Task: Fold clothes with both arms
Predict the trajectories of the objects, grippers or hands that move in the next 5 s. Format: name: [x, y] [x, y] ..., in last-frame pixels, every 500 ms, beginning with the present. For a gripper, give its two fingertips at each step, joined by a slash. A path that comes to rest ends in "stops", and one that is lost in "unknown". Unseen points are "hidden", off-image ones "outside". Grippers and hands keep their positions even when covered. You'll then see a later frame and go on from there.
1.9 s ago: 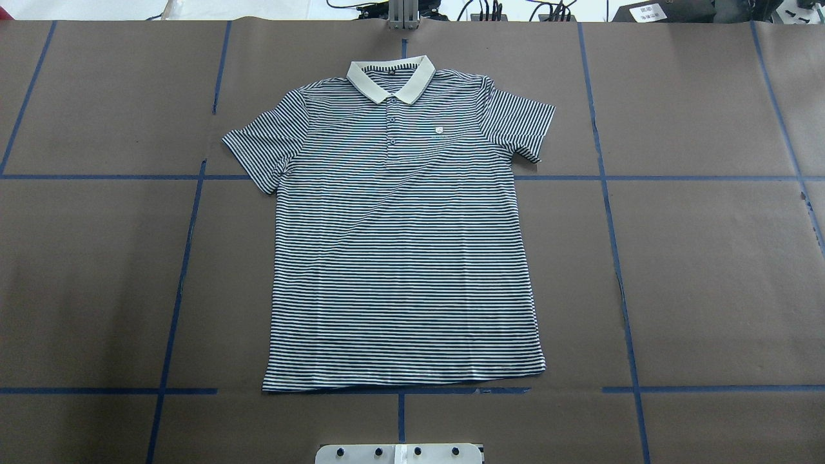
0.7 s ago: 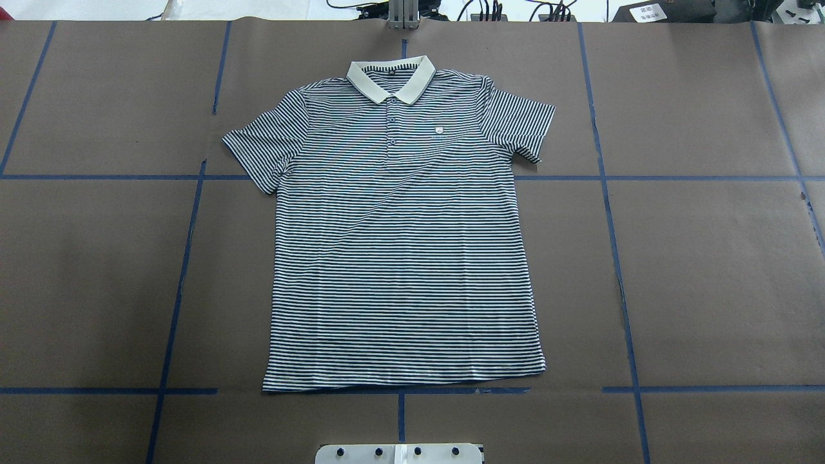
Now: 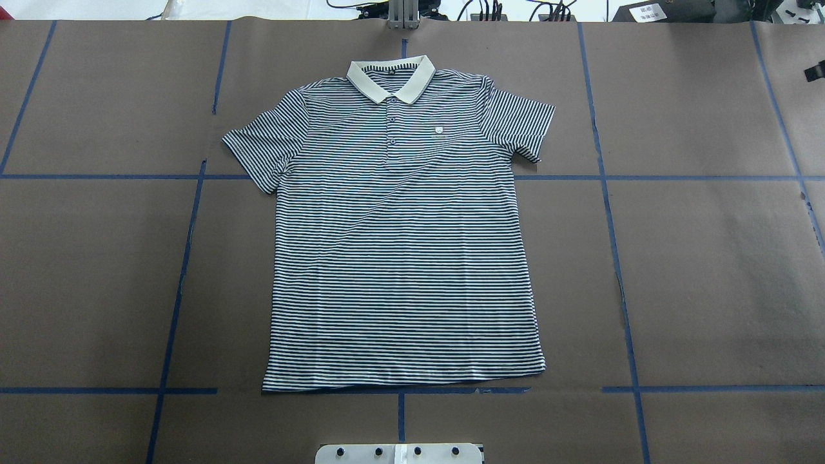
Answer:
robot's right gripper: [747, 63]/[790, 50] [584, 58]/[626, 56] [536, 89]/[571, 89] [538, 103]/[563, 103] [535, 107]/[558, 107] [533, 111]/[555, 111] [540, 112]/[547, 112] [538, 105]/[539, 105] [483, 105]/[485, 105] [455, 108]/[456, 108] [452, 108]/[455, 108]

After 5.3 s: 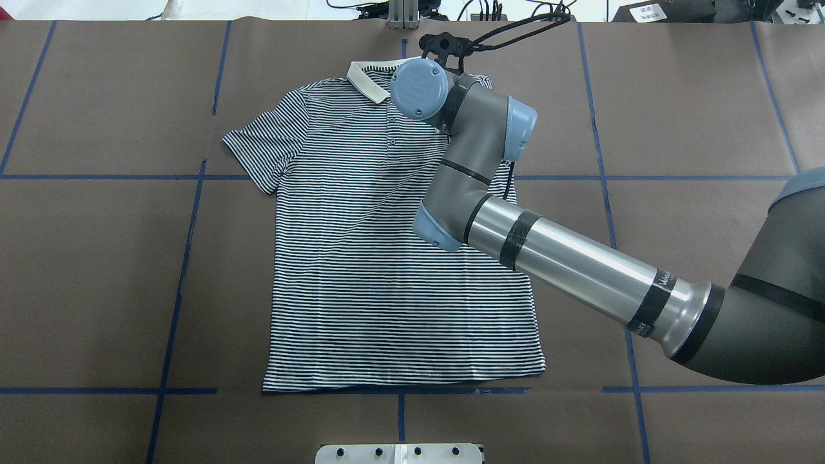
robot's left gripper: outside outside outside [99, 60]/[140, 72] [183, 101]/[215, 100] [208, 127]/[233, 126] [212, 141]/[237, 140] [218, 142]/[242, 142] [222, 140]/[240, 140] [233, 140]/[233, 140] [250, 127]/[251, 127]
robot's right gripper: [433, 103]/[455, 105] [420, 69]/[466, 68] [511, 12]/[560, 8] [641, 27]/[686, 16] [670, 42]/[715, 31] [675, 46]/[720, 35] stops

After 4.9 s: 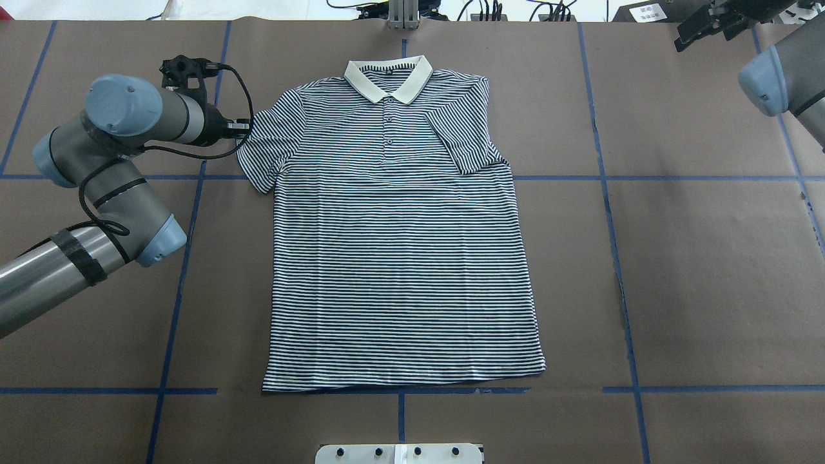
robot's left gripper: [242, 133]/[243, 133] [284, 115]/[285, 115] [317, 116]/[320, 116] [319, 113]/[347, 112] [296, 127]/[343, 129] [263, 186]/[312, 191] [251, 277]/[300, 278] [267, 352]/[298, 349] [258, 379]/[289, 377] stops
robot's right gripper: [677, 48]/[722, 37] [679, 51]/[725, 40] [679, 52]/[724, 41] [672, 53]/[718, 44] [633, 83]/[679, 79] [573, 186]/[620, 188] [521, 306]/[572, 309] [497, 352]/[548, 355] stops

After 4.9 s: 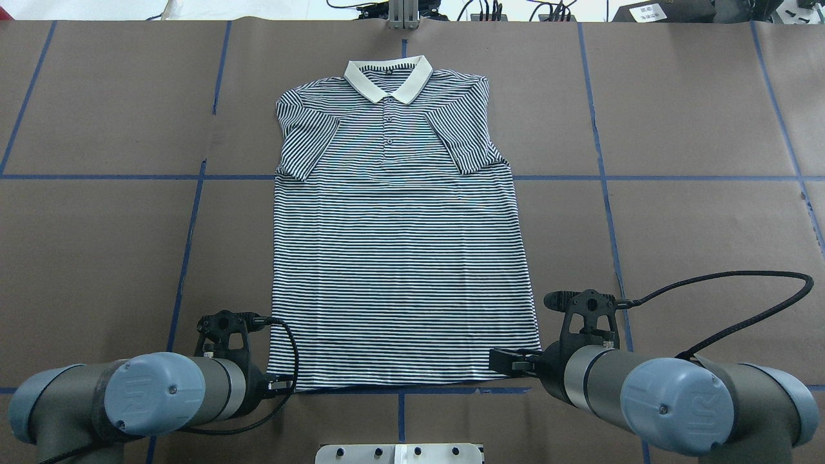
striped polo shirt: [400, 233] [400, 233] [400, 233] [400, 233] [400, 233] [400, 233] [400, 233] [400, 233] [402, 241] [410, 267] [418, 293]
robot's left gripper: [262, 385]/[289, 383] [261, 384]/[287, 383] [267, 384]/[281, 383] [275, 383]/[276, 383] [288, 383]/[289, 383] [293, 383]/[294, 382] [293, 383]/[294, 383] [293, 383]/[294, 383] [294, 382]/[295, 382] [288, 394]/[289, 394] [262, 406]/[264, 406]
robot's right gripper: [496, 354]/[548, 356] [496, 353]/[548, 356] [497, 354]/[548, 356] [499, 352]/[548, 354] [510, 350]/[542, 354] [516, 351]/[547, 354] [519, 352]/[549, 355] [524, 352]/[543, 354] [537, 353]/[537, 354] [550, 355]/[550, 355] [595, 372]/[596, 372]

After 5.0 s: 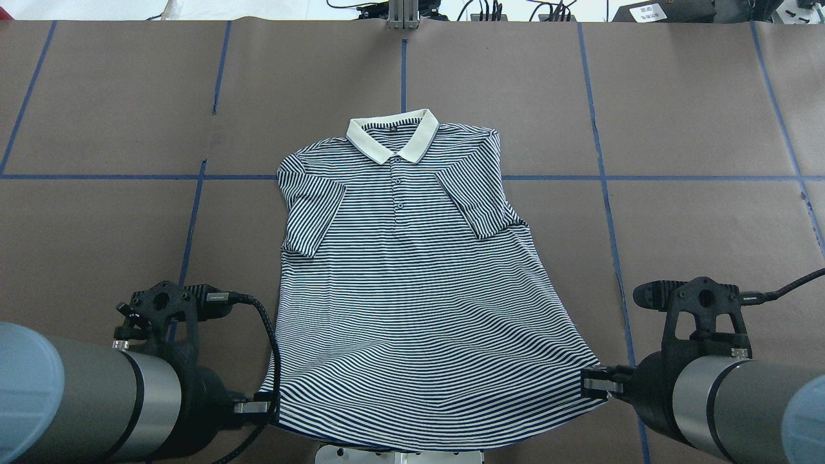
striped polo shirt: [418, 293] [410, 247] [405, 214] [405, 211] stops
robot's left gripper: [262, 406]/[264, 406] [256, 286]/[257, 286] [256, 190]/[258, 190] [264, 149]/[265, 148] [267, 144]/[268, 144] [259, 145]/[278, 147] [236, 150]/[284, 156] [240, 215]/[287, 217] [272, 262]/[297, 260] [278, 277]/[301, 275] [280, 280]/[296, 279]
robot's right gripper: [595, 372]/[596, 372] [551, 281]/[552, 281] [537, 175]/[537, 175] [515, 132]/[515, 132] [514, 136]/[515, 136] [512, 143]/[519, 143] [514, 121]/[554, 118] [562, 101]/[607, 93] [568, 98]/[613, 90] stops

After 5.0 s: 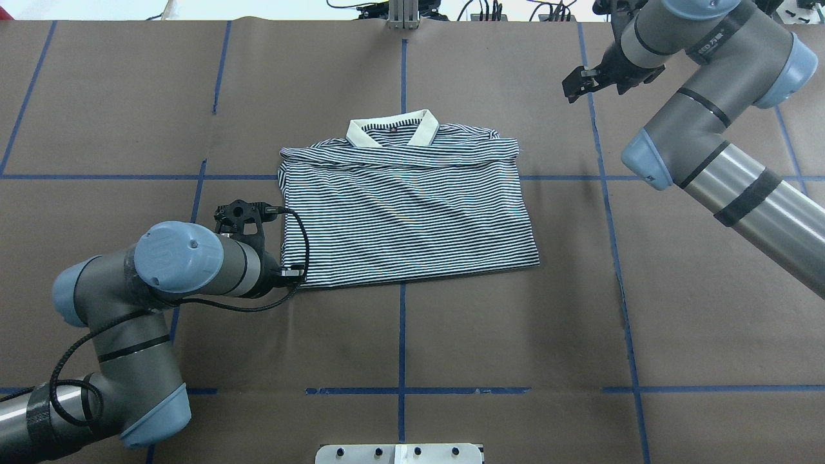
striped polo shirt: [405, 206] [383, 201] [361, 195] [338, 187] [304, 163] [284, 150] stops
robot's left gripper: [280, 280]/[296, 279] [287, 276]/[287, 276] [254, 237]/[254, 237] [197, 143]/[198, 143] [197, 59]/[197, 60] [164, 58]/[182, 63] [140, 46]/[183, 61] stops
robot's right gripper: [570, 99]/[615, 91] [570, 100]/[615, 92] [563, 97]/[608, 89] [559, 96]/[604, 87] [558, 96]/[603, 86] [542, 97]/[587, 88] [447, 89]/[492, 92] [386, 105]/[421, 114] [369, 123]/[400, 132] [366, 129]/[394, 139] [367, 136]/[390, 145]

